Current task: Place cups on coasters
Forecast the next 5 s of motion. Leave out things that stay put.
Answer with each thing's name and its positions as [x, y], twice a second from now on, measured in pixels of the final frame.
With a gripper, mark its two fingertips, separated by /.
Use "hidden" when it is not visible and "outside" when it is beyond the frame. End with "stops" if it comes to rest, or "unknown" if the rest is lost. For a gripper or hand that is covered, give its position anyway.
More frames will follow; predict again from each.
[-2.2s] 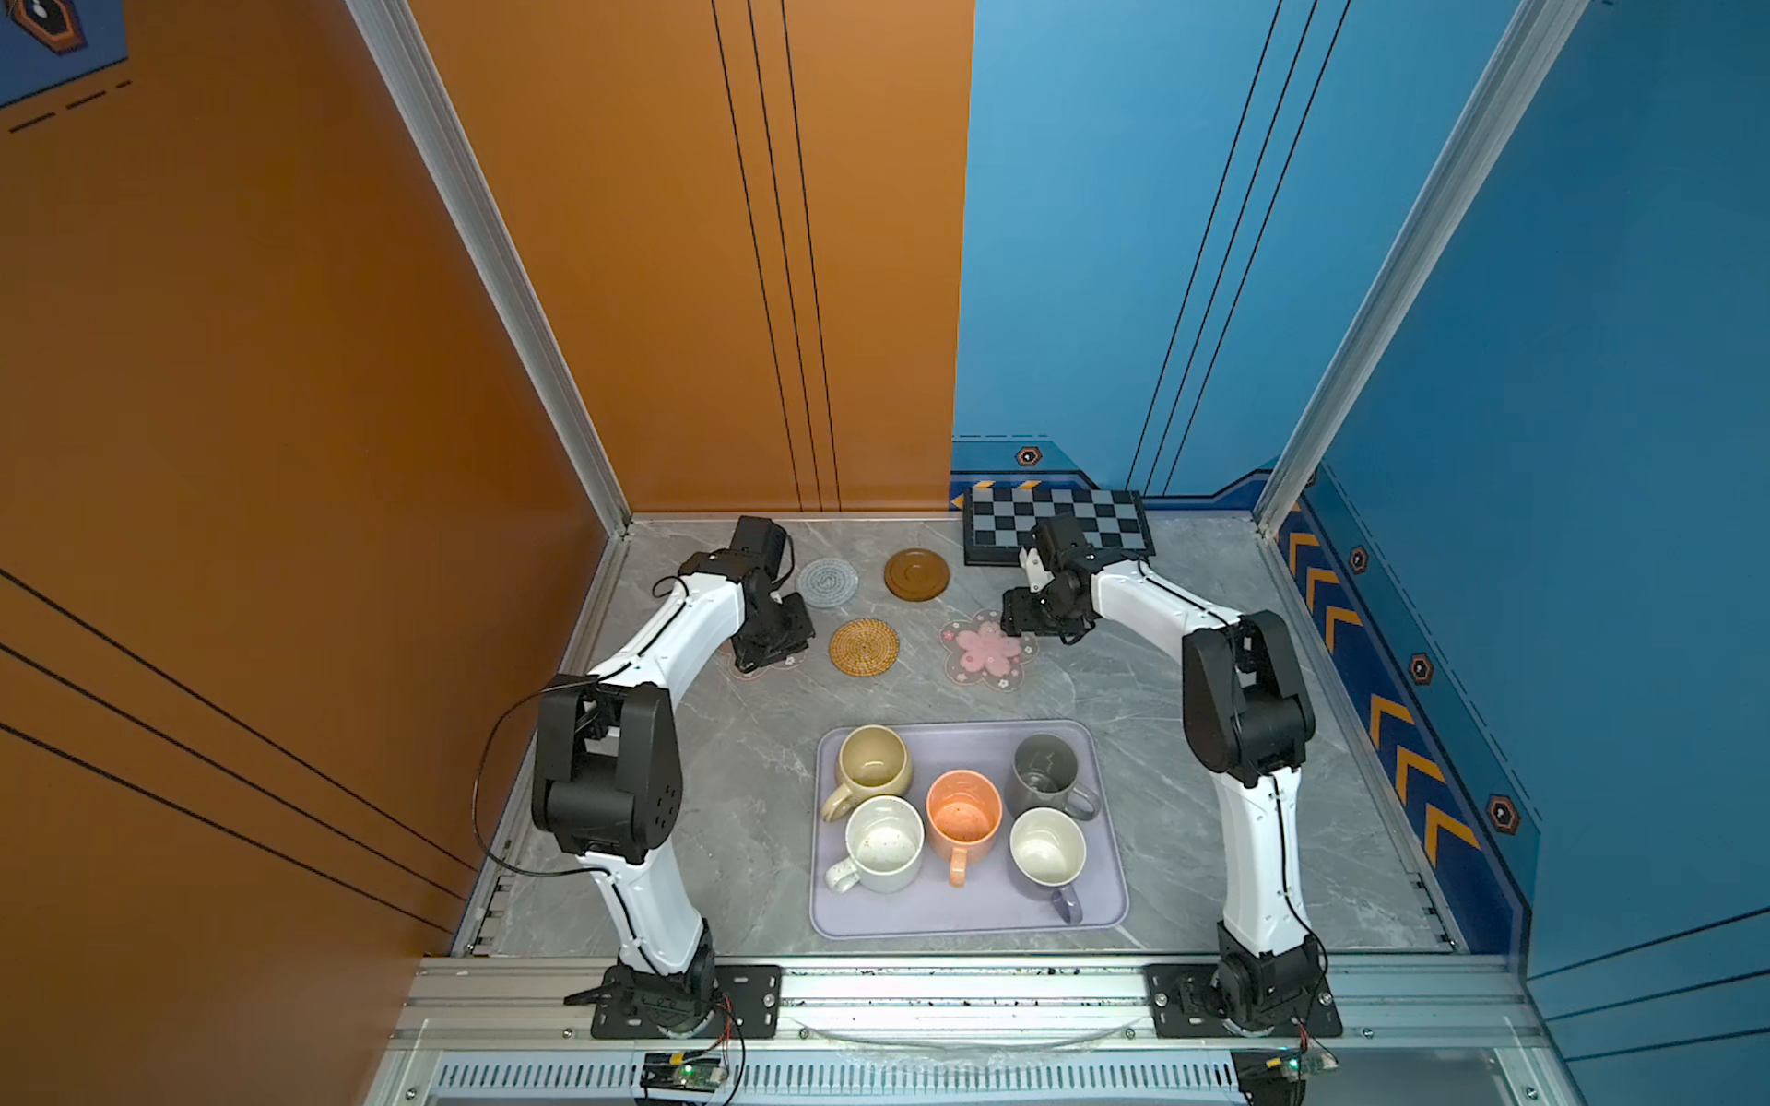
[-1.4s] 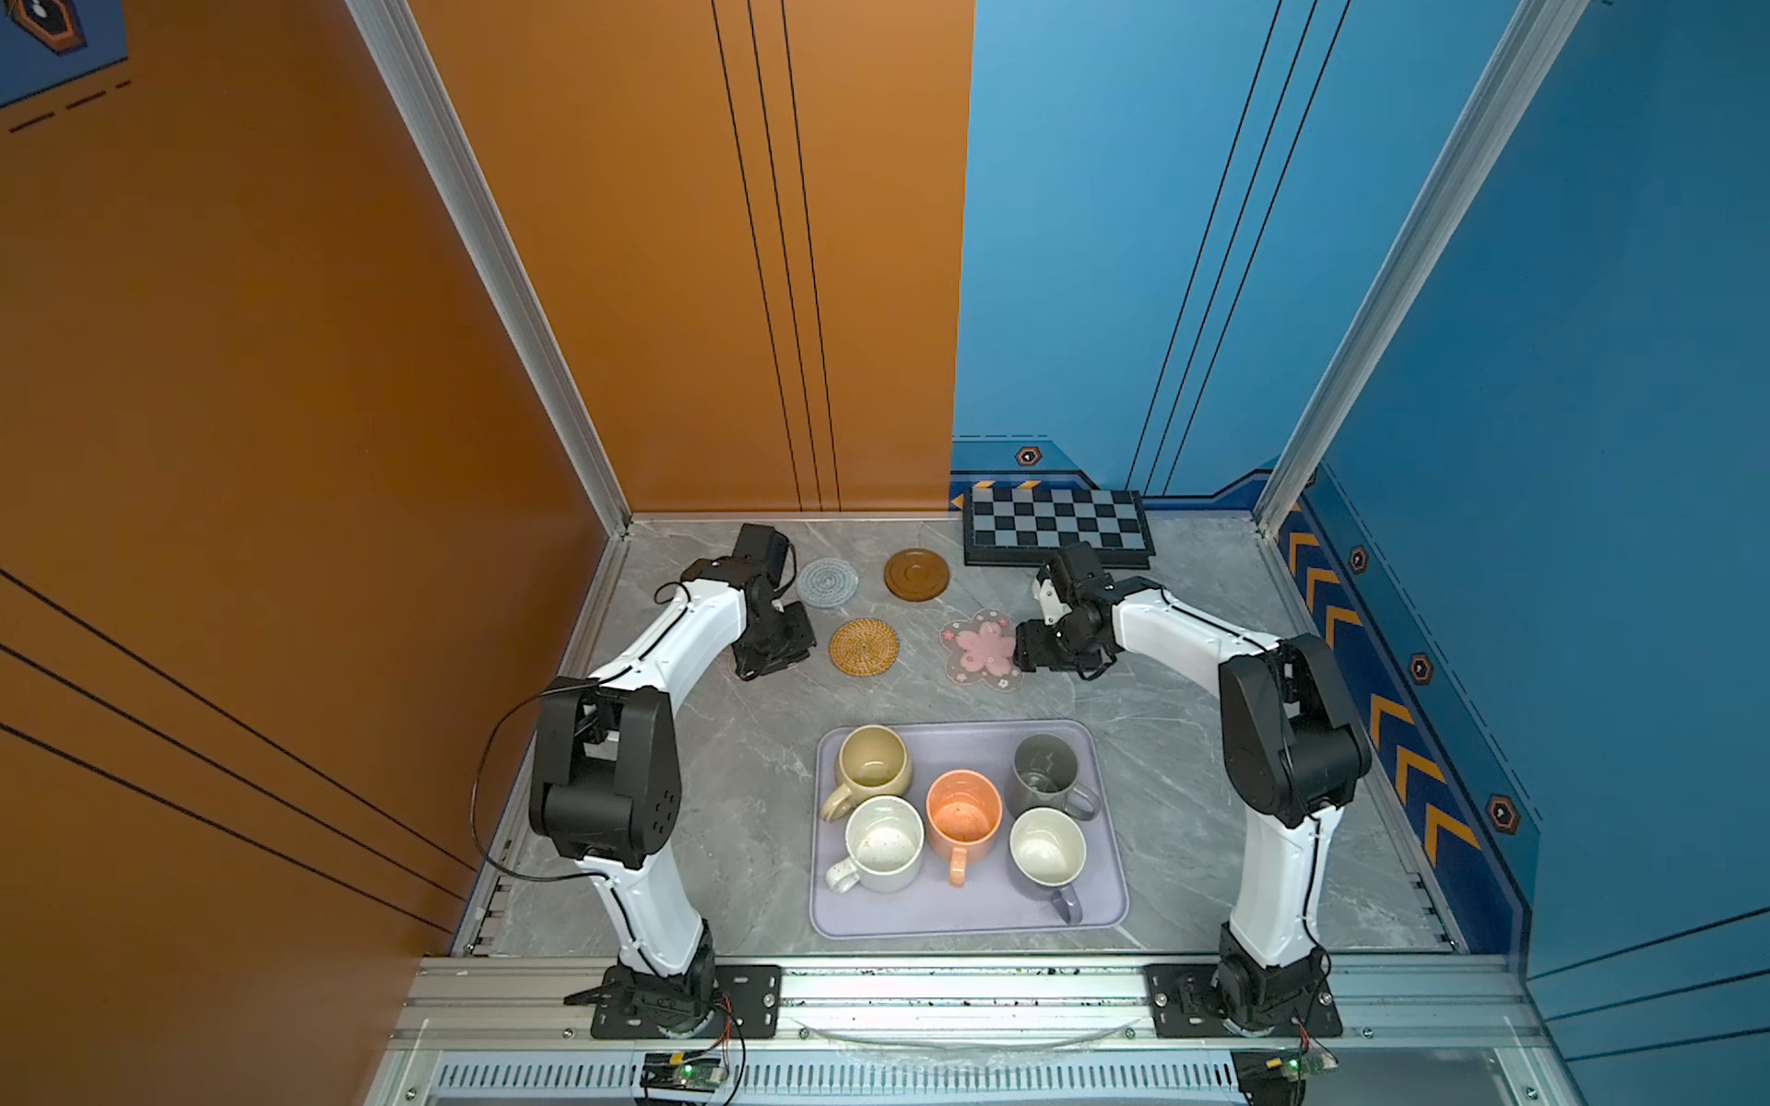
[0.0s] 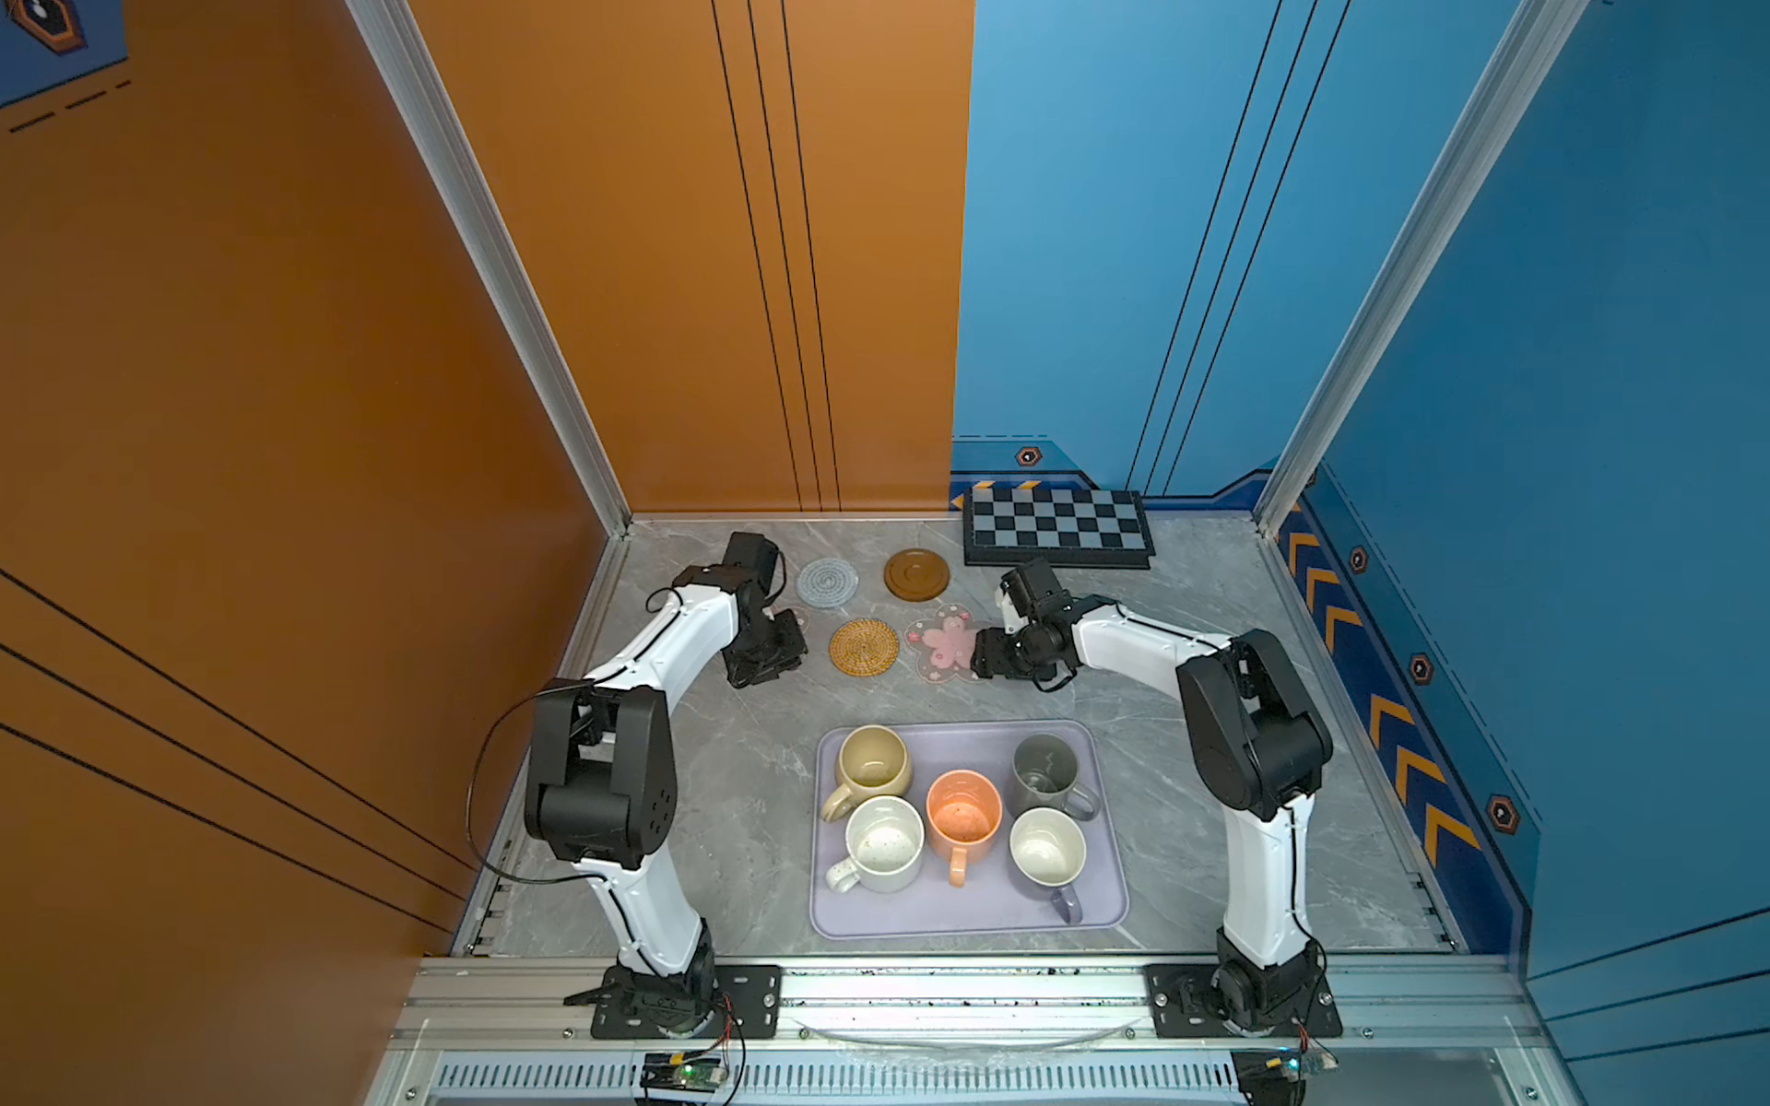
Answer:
robot's left gripper: [779, 674]/[796, 666] [772, 667]/[788, 659] [732, 597]/[748, 589] [731, 570]/[749, 563] [731, 590]/[752, 582] [736, 599]/[758, 589] [743, 602]/[765, 590] [746, 611]/[767, 600] [745, 619]/[765, 607] [708, 553]/[734, 541] [705, 648]/[747, 634]
robot's right gripper: [972, 665]/[1009, 668] [959, 668]/[998, 667] [980, 670]/[1021, 669] [995, 657]/[1037, 656] [998, 657]/[1040, 656] [998, 657]/[1040, 657] [998, 657]/[1040, 657] [1005, 660]/[1048, 660] [1013, 658]/[1058, 658] [1016, 653]/[1060, 653] [1025, 665]/[1072, 664]

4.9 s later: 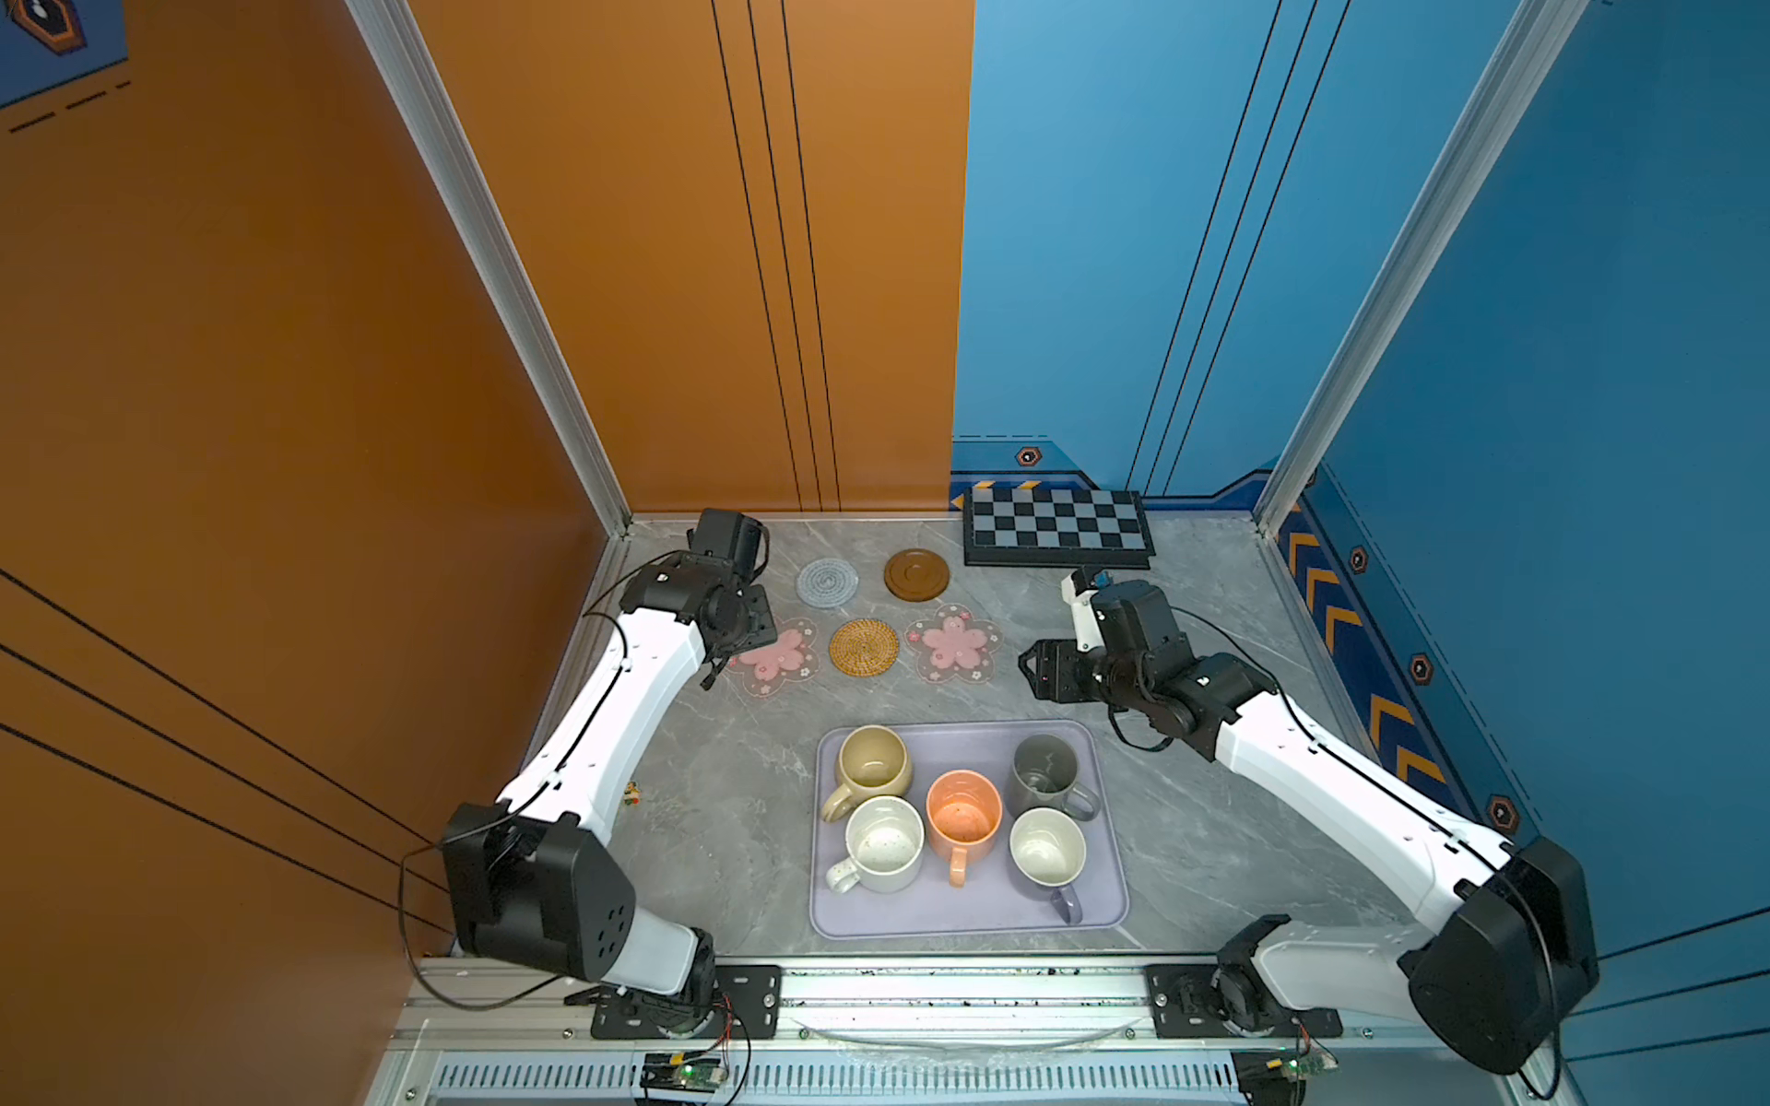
robot's left gripper: [715, 639]/[756, 626] [717, 705]/[756, 693] [726, 718]/[768, 706] [733, 727]/[805, 708] [713, 735]/[781, 702] [721, 720]/[782, 681] [732, 703]/[789, 666] [739, 704]/[798, 670] stops
robot's right gripper: [1020, 662]/[1066, 661] [1047, 687]/[1096, 686] [1071, 707]/[1124, 709] [1087, 738]/[1143, 738] [1087, 745]/[1144, 744] [1096, 740]/[1153, 741] [1103, 737]/[1161, 737] [1124, 770]/[1184, 770] [1100, 812]/[1154, 802] [1068, 806]/[1114, 790] [1067, 805]/[1098, 793]

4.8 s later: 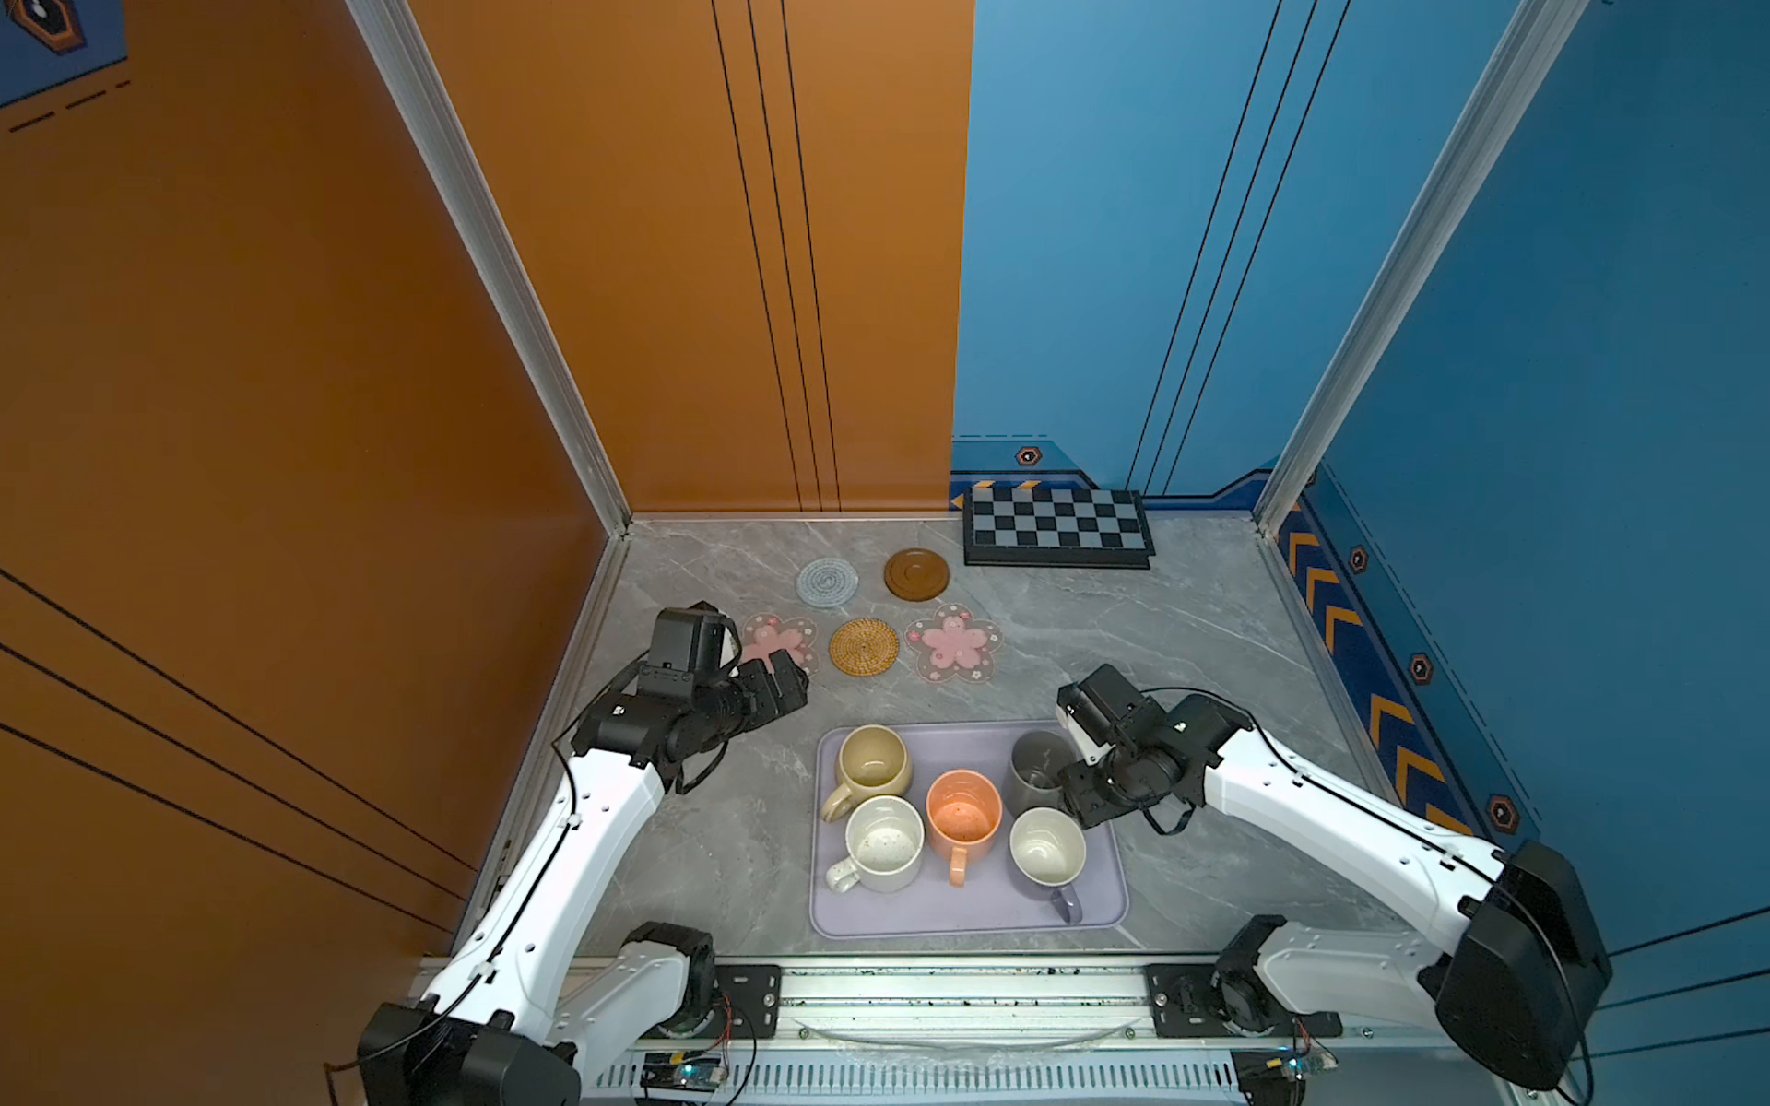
gray mug: [1043, 771] [1037, 766] [1041, 761] [1052, 755] [1048, 736] [1030, 712] [1012, 679] [989, 639] [958, 600] [930, 573] [922, 568]
robot's left gripper: [743, 711]/[806, 680] [743, 711]/[806, 680] [742, 713]/[805, 682] [742, 713]/[805, 682] [738, 712]/[802, 681] [737, 714]/[803, 682] [735, 716]/[800, 683] [726, 725]/[794, 691] [720, 704]/[790, 675] [708, 697]/[778, 668] [703, 691]/[773, 663]
robot's right gripper: [1068, 805]/[1106, 791] [1057, 806]/[1081, 797] [1057, 801]/[1066, 797] [1072, 794]/[1081, 790] [1082, 783]/[1091, 780] [1063, 748]/[1072, 743] [1024, 704]/[1033, 699] [1007, 667]/[1015, 663] [970, 625]/[978, 621] [941, 592]/[949, 589] [933, 581]/[941, 579]

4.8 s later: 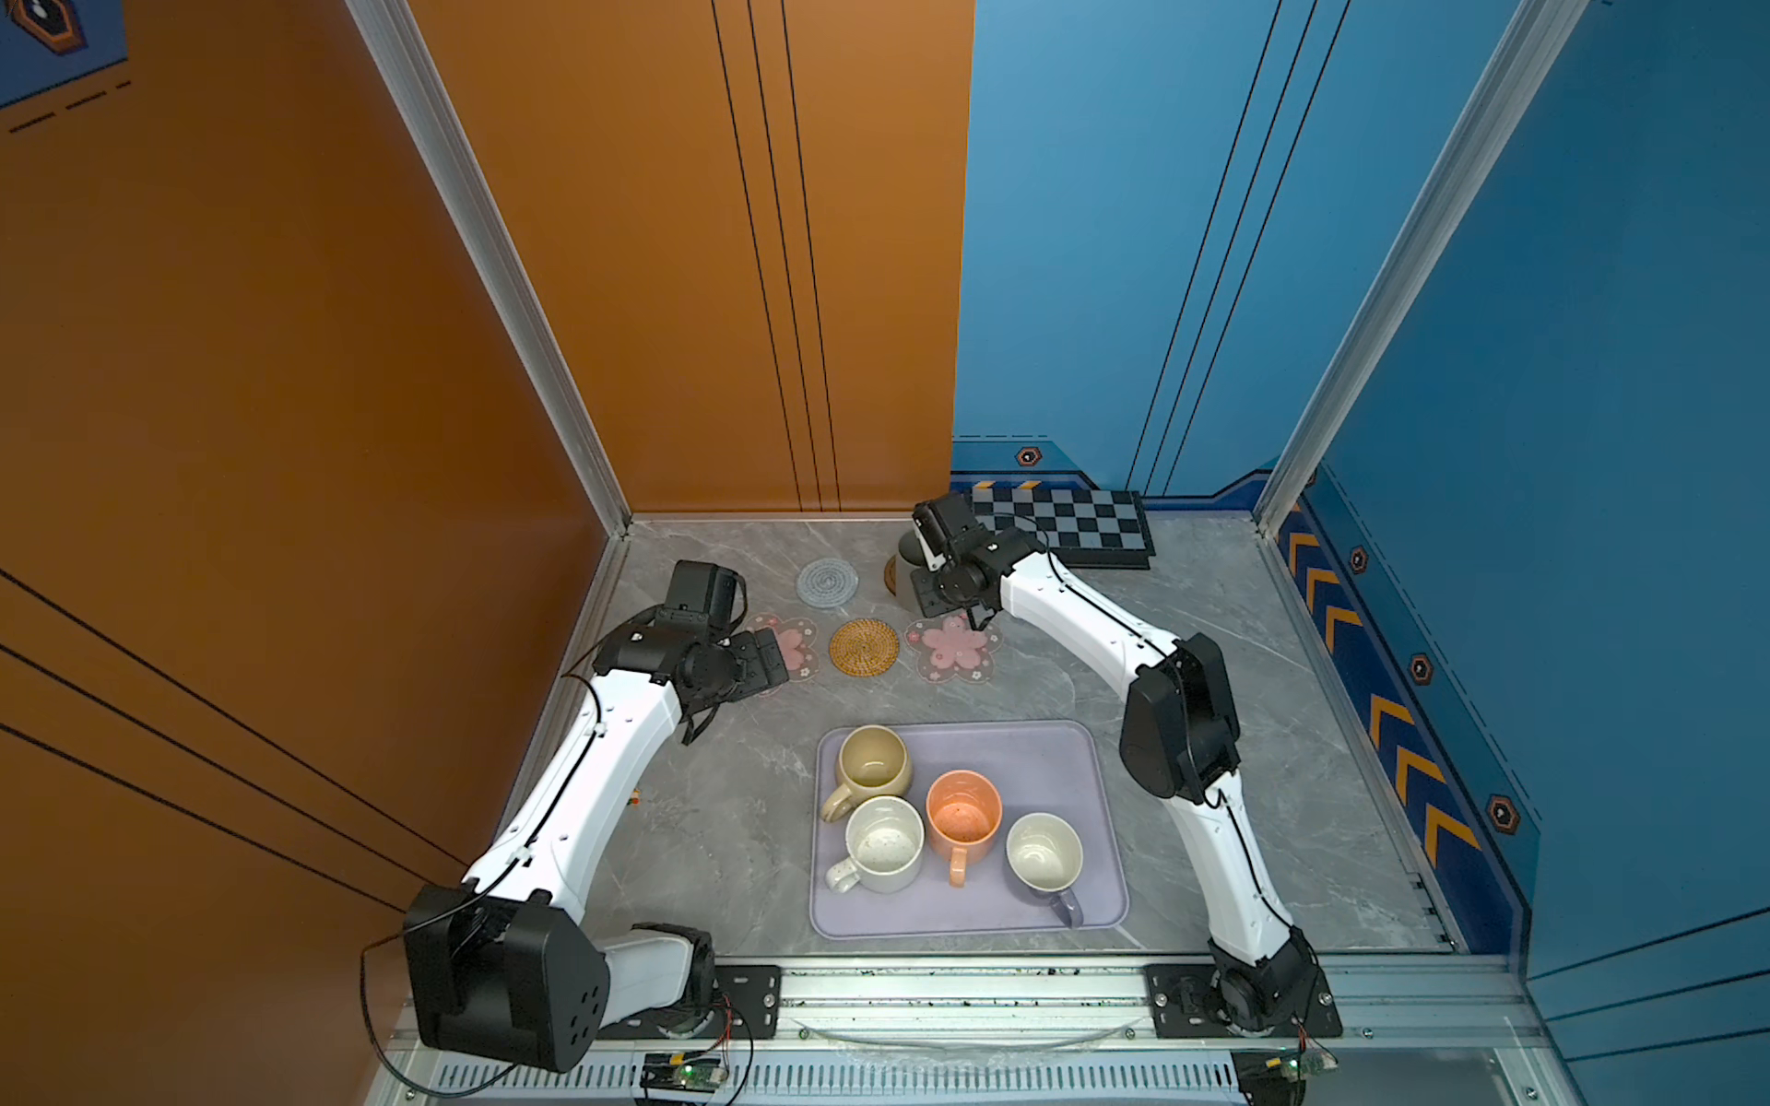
robot's left gripper: [704, 694]/[774, 666] [705, 690]/[774, 664] [706, 692]/[775, 665] [707, 697]/[776, 670] [704, 698]/[773, 670] [703, 699]/[771, 671] [703, 702]/[771, 674] [704, 702]/[772, 674] [706, 700]/[774, 672] [736, 709]/[806, 688] [749, 753]/[821, 740]
robot's right gripper: [933, 590]/[941, 587] [936, 575]/[944, 574] [932, 574]/[940, 573] [927, 567]/[935, 565] [927, 574]/[935, 572] [926, 572]/[934, 571] [924, 571]/[935, 569] [914, 555]/[932, 553] [909, 553]/[937, 550] [916, 539]/[952, 533] [974, 606]/[1014, 595]

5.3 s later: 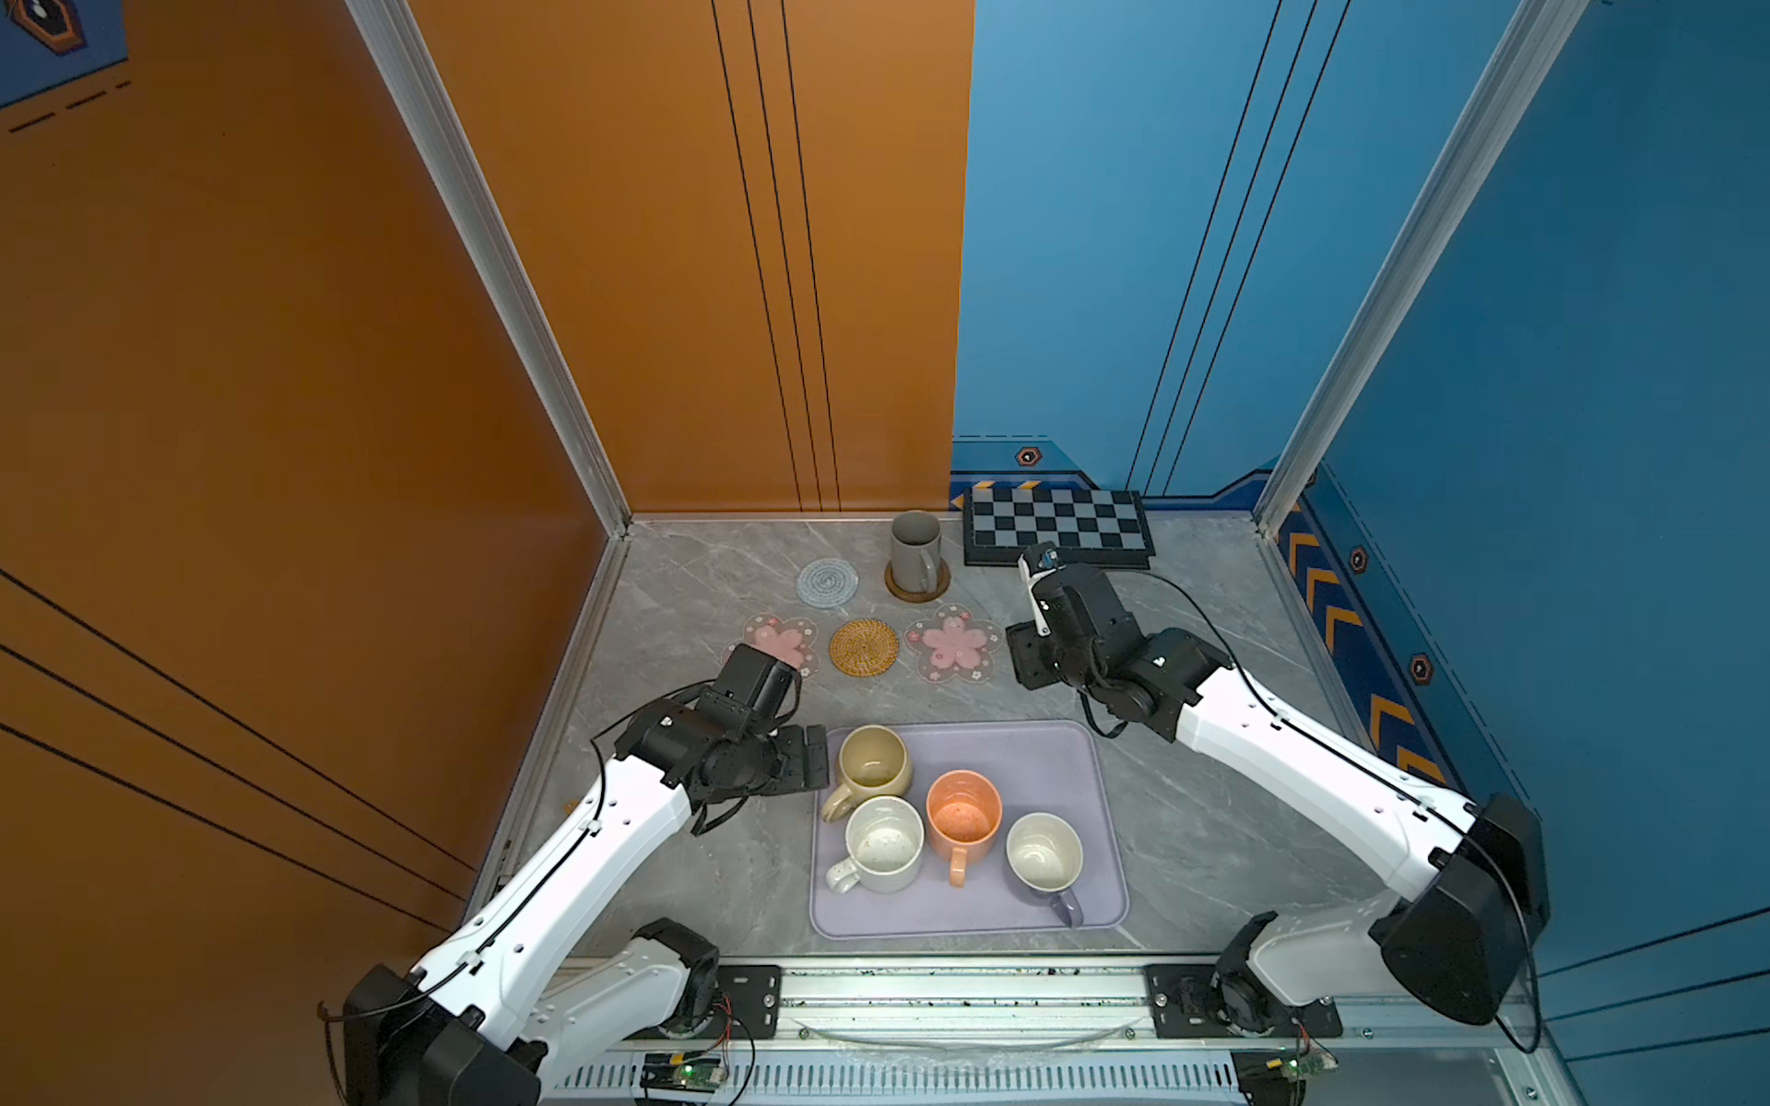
robot's left gripper: [750, 777]/[825, 766] [755, 800]/[830, 793] [763, 812]/[831, 804] [788, 819]/[842, 817] [803, 814]/[847, 814] [826, 808]/[863, 811] [840, 812]/[867, 814] stops
robot's right gripper: [1009, 639]/[1050, 627] [1043, 668]/[1086, 656] [1062, 665]/[1105, 656] stops

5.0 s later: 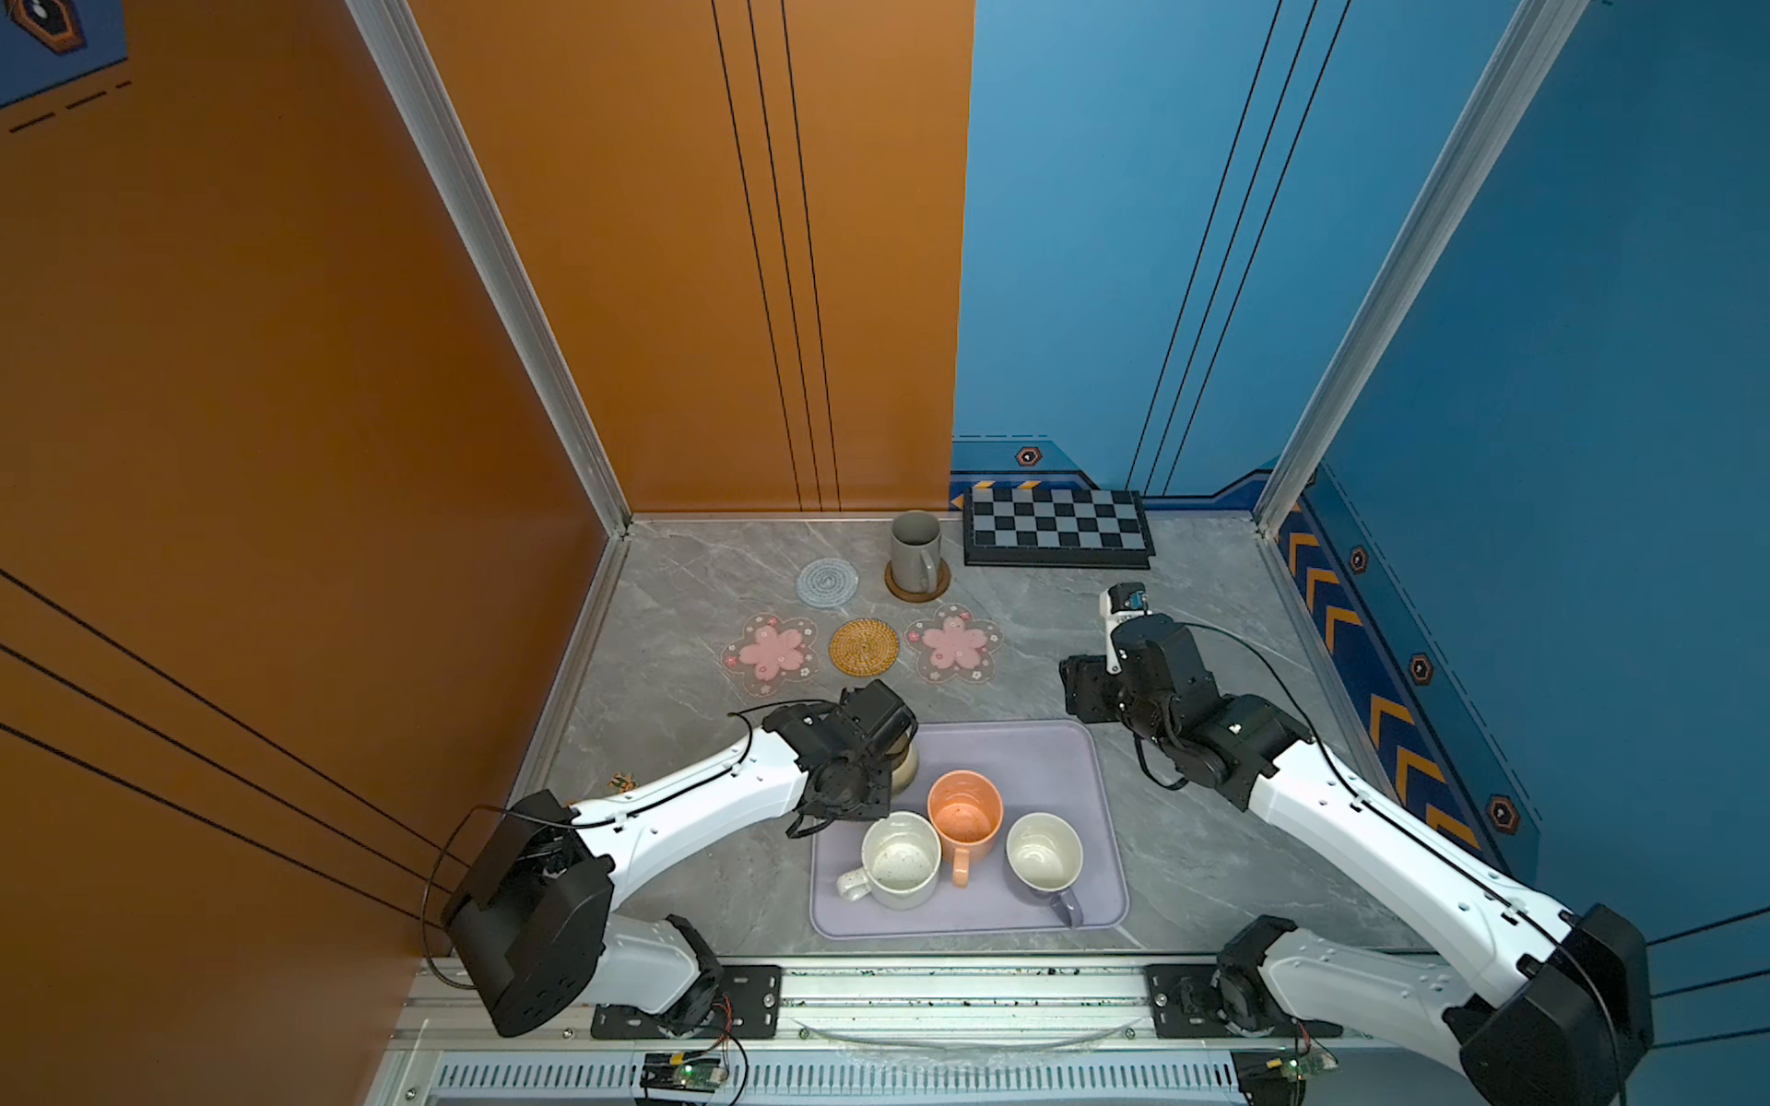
robot's right gripper: [1061, 667]/[1109, 665] [1053, 668]/[1124, 669] [1067, 660]/[1126, 678] [1066, 665]/[1120, 686] [1070, 671]/[1127, 689] [1069, 677]/[1127, 693] [1075, 681]/[1134, 696] stops

